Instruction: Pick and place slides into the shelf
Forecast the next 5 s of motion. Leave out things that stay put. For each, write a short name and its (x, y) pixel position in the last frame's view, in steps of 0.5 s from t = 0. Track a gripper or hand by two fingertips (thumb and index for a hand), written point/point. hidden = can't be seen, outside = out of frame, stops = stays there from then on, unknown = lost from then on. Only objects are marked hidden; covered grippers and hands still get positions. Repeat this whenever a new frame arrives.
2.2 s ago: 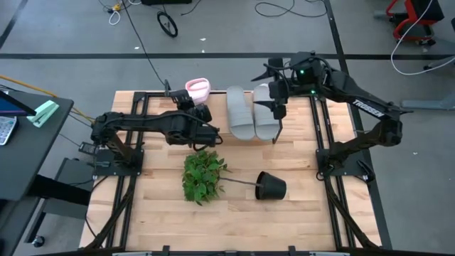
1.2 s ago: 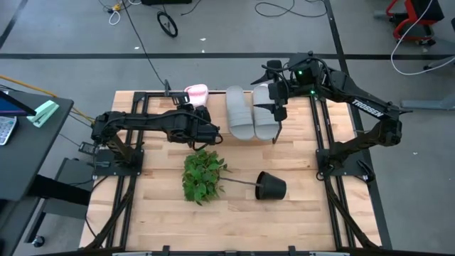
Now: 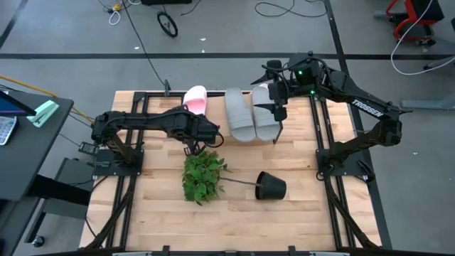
pink slide: (259, 106) (259, 106) (259, 106) (259, 106) (259, 106) (259, 106) (259, 106) (259, 102) (260, 86) (261, 66) (253, 60)
human hand: outside outside (314, 250)/(319, 240) (303, 235)/(315, 224) (296, 226)/(311, 215) (293, 225)/(308, 214) (294, 228)/(307, 216) (295, 226)/(307, 216) (306, 219)/(316, 213) (316, 223)/(325, 215) outside
robot's left gripper: (188, 128)/(189, 133) (190, 130)/(192, 139) (195, 125)/(197, 133) (202, 108)/(204, 115) (208, 98)/(211, 105) (208, 98)/(211, 104) (209, 98)/(212, 104) (209, 97)/(212, 104) (209, 98)/(212, 104) (209, 98)/(211, 104) (201, 100)/(204, 107)
robot's right gripper: (253, 105)/(250, 84) (253, 105)/(251, 84) (261, 82)/(264, 65) (261, 67)/(267, 60) (265, 72)/(272, 71) (266, 83)/(273, 81) (265, 88)/(271, 86) (265, 90)/(268, 88) (272, 71)/(273, 70) (280, 49)/(280, 49) (273, 42)/(274, 40)

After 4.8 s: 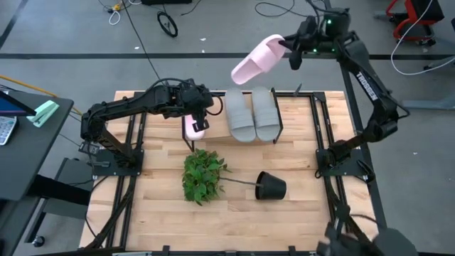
pink slide: (259, 59) (245, 63) (230, 75) (231, 85) (234, 95) (235, 93) (233, 93) (231, 91) stops
robot's left gripper: (204, 101)/(206, 107) (192, 95)/(195, 102) (199, 111)/(198, 115) (208, 114)/(206, 118) (217, 118)/(213, 124) (215, 115)/(208, 123) (214, 112)/(208, 120) (214, 113)/(208, 121) (213, 110)/(209, 116) (212, 110)/(211, 112) (211, 111)/(211, 112)
robot's right gripper: (279, 41)/(279, 40) (266, 36)/(267, 35) (247, 48)/(247, 47) (247, 57)/(247, 56) (245, 67)/(245, 66) (248, 66)/(248, 66) (247, 65)/(247, 65) (248, 65)/(247, 64) (249, 66)/(249, 66) (250, 68)/(250, 67) (250, 75)/(250, 68)

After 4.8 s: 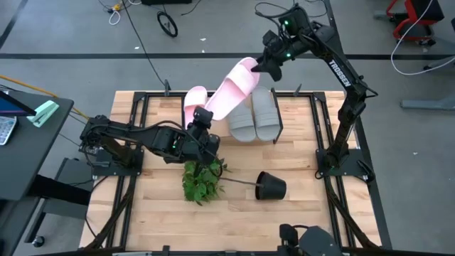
pink slide: (195, 113) (195, 113) (195, 113) (195, 113) (195, 113) (194, 113) (191, 112) (190, 112) (190, 112) (188, 111) (186, 110)
pink slide: (232, 89) (230, 87) (219, 79) (215, 90) (212, 100) (215, 103) (212, 101) (211, 101) (211, 101) (209, 100) (206, 99)
gray slide: (240, 114) (240, 114) (240, 114) (240, 114) (240, 114) (240, 114) (237, 114) (236, 114) (236, 114) (234, 114) (230, 113)
gray slide: (266, 114) (266, 114) (266, 114) (266, 114) (266, 114) (265, 114) (262, 113) (261, 113) (261, 113) (259, 112) (255, 112)
wooden shelf with black frame: (232, 118) (232, 118) (232, 118) (232, 118) (232, 118) (231, 118) (228, 117) (227, 117) (227, 117) (225, 117) (221, 116)
robot's right gripper: (251, 71)/(251, 67) (250, 77)/(250, 66) (253, 72)/(255, 59) stops

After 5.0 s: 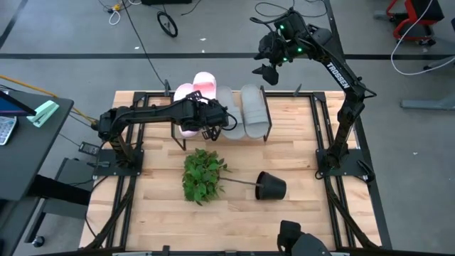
pink slide: (206, 99) (208, 102) (210, 105) stops
robot's left gripper: (207, 110)/(207, 111) (204, 115)/(205, 116) (209, 120)/(209, 121) (211, 119)/(212, 120) (210, 128)/(210, 129) (210, 127)/(212, 134) (211, 131)/(212, 132) (211, 131)/(212, 135) (208, 121)/(210, 129) (201, 108)/(203, 113) (198, 99)/(200, 103)
robot's right gripper: (252, 73)/(254, 60) (252, 73)/(254, 60) (252, 73)/(254, 60) (252, 73)/(254, 60) (252, 73)/(254, 60) (252, 73)/(254, 60) (252, 73)/(254, 60) (252, 73)/(254, 60) (254, 78)/(255, 65) (256, 82)/(256, 71) (262, 85)/(262, 80)

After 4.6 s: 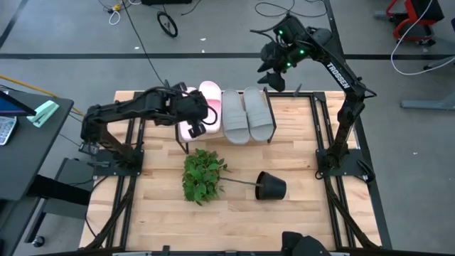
robot's left gripper: (199, 105)/(201, 110) (200, 100)/(202, 104) (190, 111)/(192, 114) (187, 121)/(187, 122) (188, 129)/(188, 129) (179, 136)/(179, 136) (176, 141)/(176, 141) (178, 143)/(178, 143) (176, 142)/(176, 143) (174, 143)/(174, 144) (174, 150)/(174, 151)
robot's right gripper: (257, 83)/(257, 72) (265, 85)/(265, 84) (280, 101)/(280, 101) (288, 119)/(288, 118) (294, 125)/(294, 125) (291, 134)/(291, 134) (285, 141)/(285, 141) stops

